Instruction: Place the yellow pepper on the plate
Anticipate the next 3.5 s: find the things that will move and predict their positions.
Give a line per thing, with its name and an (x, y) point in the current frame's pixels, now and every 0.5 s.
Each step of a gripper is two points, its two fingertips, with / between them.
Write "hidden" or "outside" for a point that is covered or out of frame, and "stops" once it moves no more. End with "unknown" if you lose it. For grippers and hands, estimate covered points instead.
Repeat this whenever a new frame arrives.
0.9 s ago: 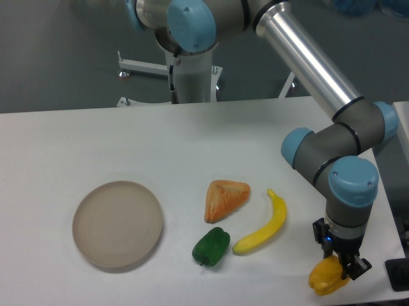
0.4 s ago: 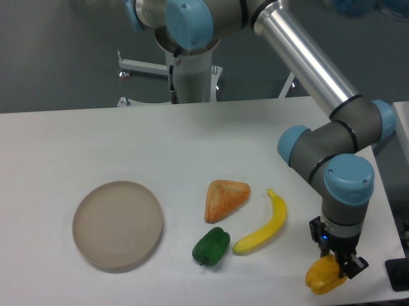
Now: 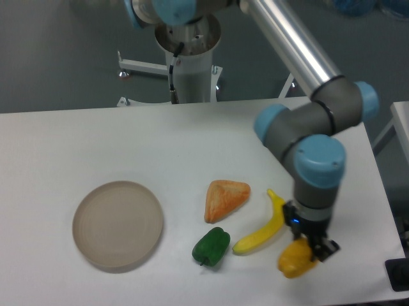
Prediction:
yellow pepper: (298, 258) (221, 217) (158, 205) (132, 206) (121, 211) stops
gripper: (314, 257)/(300, 241) (234, 210)/(220, 197) (171, 197)/(155, 189) (142, 198)/(128, 189) (130, 204)/(117, 195) (128, 206)/(115, 197) (131, 209)/(107, 192) (139, 208)/(112, 190)

